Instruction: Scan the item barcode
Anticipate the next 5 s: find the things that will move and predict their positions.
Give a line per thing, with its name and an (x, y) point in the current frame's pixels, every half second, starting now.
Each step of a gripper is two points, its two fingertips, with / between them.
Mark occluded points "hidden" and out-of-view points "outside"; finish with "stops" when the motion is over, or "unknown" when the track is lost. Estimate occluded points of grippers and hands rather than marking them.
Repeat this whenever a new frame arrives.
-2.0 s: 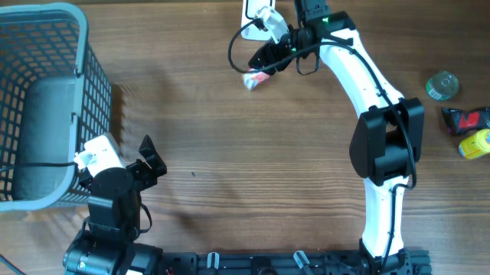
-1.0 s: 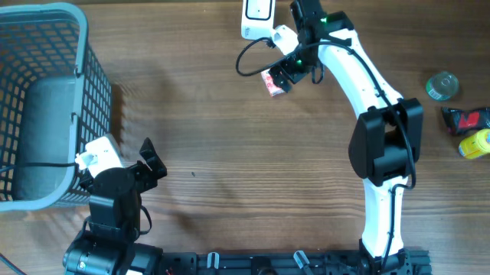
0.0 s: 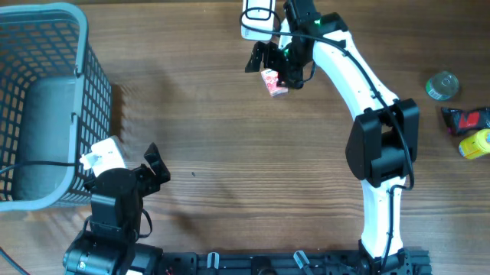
small red and white box: (275, 82) (275, 82) (275, 82) (275, 82) (273, 82) (269, 71) (265, 61) stops
robot's right gripper: (247, 71)/(276, 86) (251, 67)/(269, 98) (257, 69)/(276, 98) (261, 66)/(280, 93) (263, 71)/(277, 94) (263, 67)/(278, 83) (254, 63)/(278, 68) (258, 71)/(288, 82) (257, 51)/(290, 64) (243, 10)/(277, 17) outside

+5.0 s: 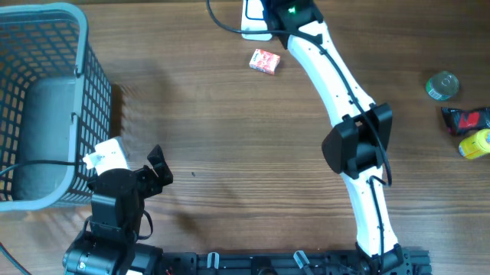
robot's right gripper: outside (249, 20)/(285, 25) (251, 38)/(281, 53) (252, 50)/(281, 65) (256, 54)/(285, 68) (241, 53)/(270, 66) (239, 55)/(268, 67) (251, 63)/(282, 63) (256, 58)/(276, 56) stops

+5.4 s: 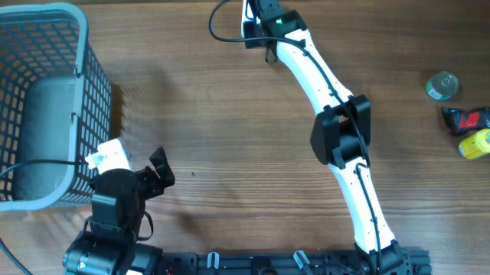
small red and white box: hidden hidden hidden hidden hidden hidden hidden hidden hidden (484, 78) (463, 98)
robot's right gripper: (248, 30)/(268, 27) outside outside outside outside outside outside outside (488, 13)/outside (476, 77)/outside (456, 91)/(475, 101)

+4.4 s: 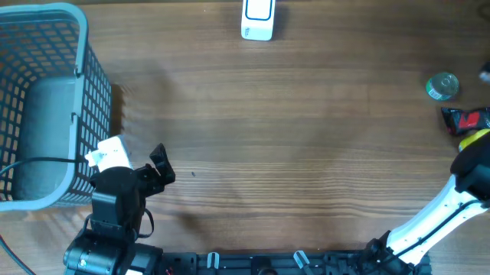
small red and white box: (487, 75) (463, 98) (464, 98) (465, 99) hidden hidden hidden hidden hidden hidden hidden
robot's left gripper: (119, 161)/(160, 147) (119, 161)/(160, 147) (119, 161)/(160, 147) (119, 161)/(160, 147) (98, 140)/(141, 123) (36, 148)/(98, 131) (35, 149)/(97, 132) (73, 149)/(130, 142) (107, 139)/(154, 138) (117, 148)/(159, 145) (116, 148)/(158, 145)
robot's right gripper: (488, 69)/outside (456, 91)/(475, 101) (453, 90)/(483, 107) outside outside (361, 9)/(412, 3) (353, 24)/(400, 20) (348, 28)/(393, 24) stops

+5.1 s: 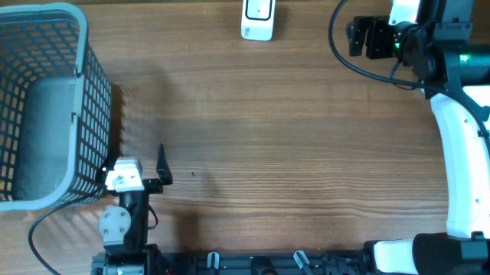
robot's right gripper: (348, 28)/(392, 24) (352, 30)/(399, 26) (395, 99)/(460, 89) (369, 134)/(420, 128) (353, 141)/(397, 136) stops

